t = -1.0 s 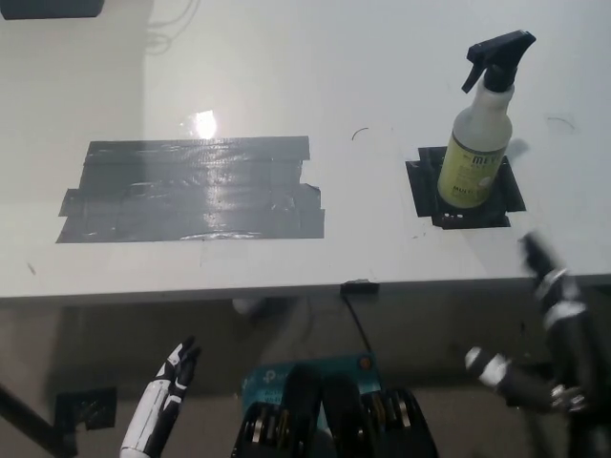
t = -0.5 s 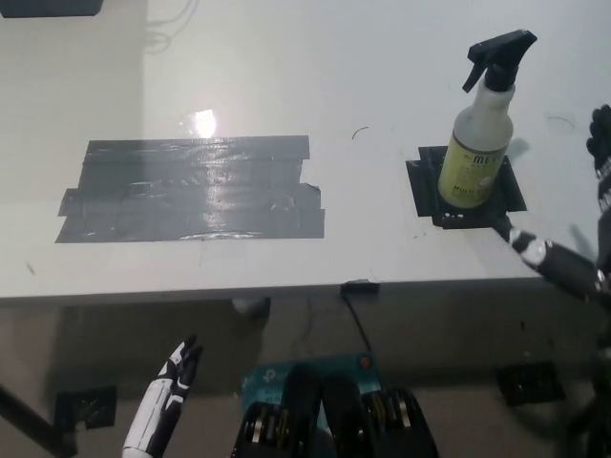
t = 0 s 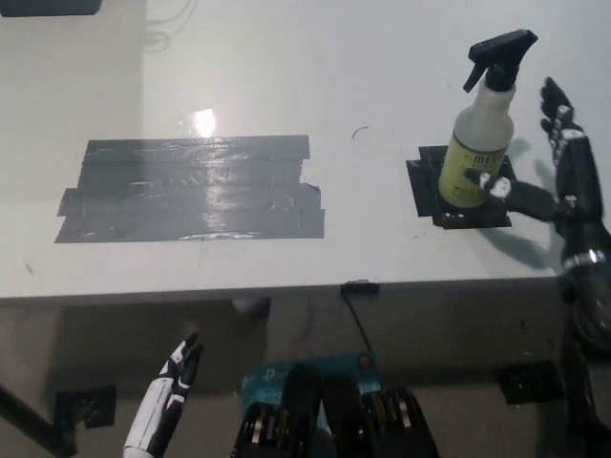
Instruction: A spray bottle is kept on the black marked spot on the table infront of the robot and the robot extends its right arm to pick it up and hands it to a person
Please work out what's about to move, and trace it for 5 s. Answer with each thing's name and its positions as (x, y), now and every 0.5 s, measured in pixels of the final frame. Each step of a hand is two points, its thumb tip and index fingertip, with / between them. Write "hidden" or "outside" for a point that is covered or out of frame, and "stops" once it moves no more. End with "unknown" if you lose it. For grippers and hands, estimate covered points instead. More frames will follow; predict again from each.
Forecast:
spray bottle with green label: (482, 130) (481, 126) (477, 119) (469, 109) (453, 94) (396, 50) (333, 87) (331, 99) (275, 17) hidden hidden
left robot hand: (201, 345)/(195, 334) (202, 343)/(195, 331) (203, 339)/(196, 328) (204, 333)/(197, 322) (204, 332)/(197, 320) (205, 329)/(197, 318) (206, 324)/(199, 313) (208, 323)/(200, 312) (209, 324)/(202, 314) (210, 329)/(202, 318) (215, 344)/(206, 332)
right robot hand: (468, 173)/(549, 80) (442, 152)/(522, 75) (431, 146)/(504, 85) (433, 142)/(498, 103) (418, 117)/(483, 81) (360, 60)/(418, 7) (301, 102)/(351, 46) (319, 126)/(369, 73) (349, 128)/(410, 43) (426, 204)/(491, 98) (439, 373)/(487, 279)
human hand: outside outside outside outside outside outside (285, 18)/(342, 31) (300, 44)/(347, 52) outside outside outside

